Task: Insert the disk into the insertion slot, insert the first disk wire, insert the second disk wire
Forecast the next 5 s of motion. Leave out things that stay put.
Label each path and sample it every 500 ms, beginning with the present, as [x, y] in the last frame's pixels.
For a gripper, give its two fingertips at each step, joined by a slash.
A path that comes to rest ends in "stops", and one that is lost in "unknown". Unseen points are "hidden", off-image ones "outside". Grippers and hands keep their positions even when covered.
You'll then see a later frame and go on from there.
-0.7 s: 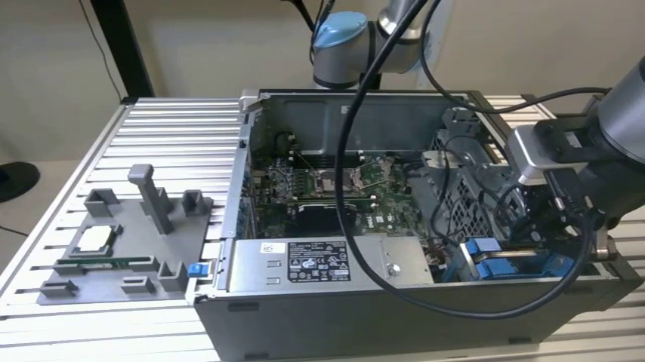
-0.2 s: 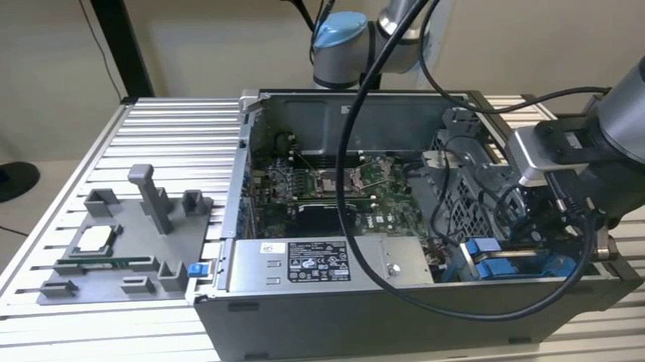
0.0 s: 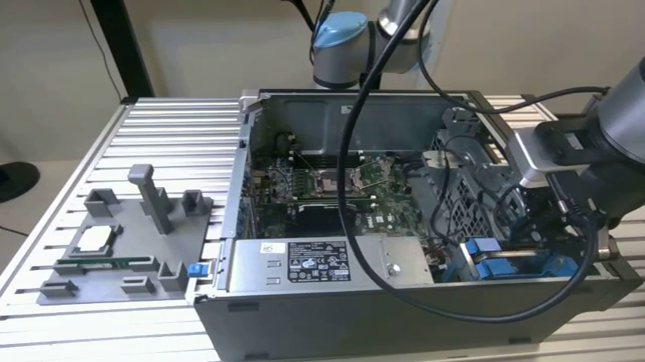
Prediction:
gripper: [524, 230]/[524, 230] [523, 230]/[523, 230] [523, 230]/[523, 230] [524, 230]/[524, 230] [524, 231]/[524, 231] [524, 232]/[524, 232] [523, 234]/[523, 234] [520, 236]/[520, 236] [516, 222]/[529, 249] [512, 198]/[545, 265] [518, 188]/[552, 256]

